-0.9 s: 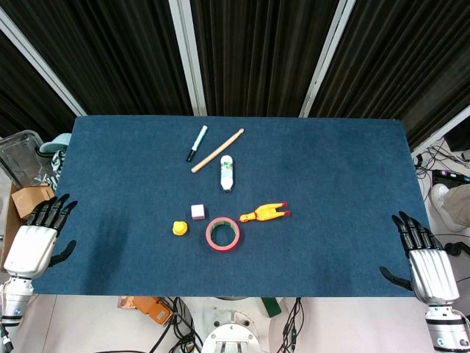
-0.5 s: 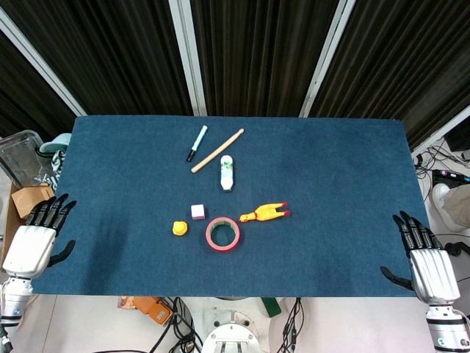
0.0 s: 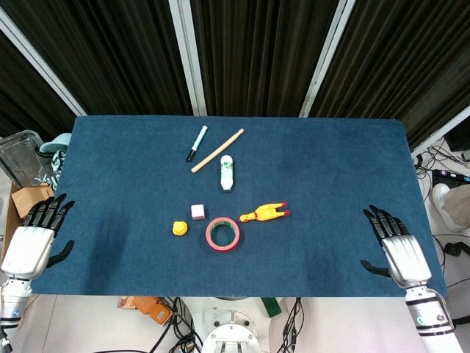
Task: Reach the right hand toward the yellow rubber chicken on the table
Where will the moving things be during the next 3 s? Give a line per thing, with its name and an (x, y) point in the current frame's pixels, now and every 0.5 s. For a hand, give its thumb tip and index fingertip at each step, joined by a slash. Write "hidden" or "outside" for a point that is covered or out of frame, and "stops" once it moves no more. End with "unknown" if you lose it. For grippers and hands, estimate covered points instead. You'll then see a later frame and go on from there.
yellow rubber chicken: (266, 213) (266, 213) (266, 213) (266, 213) (266, 213) (266, 209) (267, 203)
right robot hand: (361, 261)/(363, 210) (319, 235)/(305, 189) (295, 231)/(280, 192) (276, 228)/(262, 197) (267, 226)/(258, 202) (265, 219)/(259, 200) (267, 213)/(261, 194)

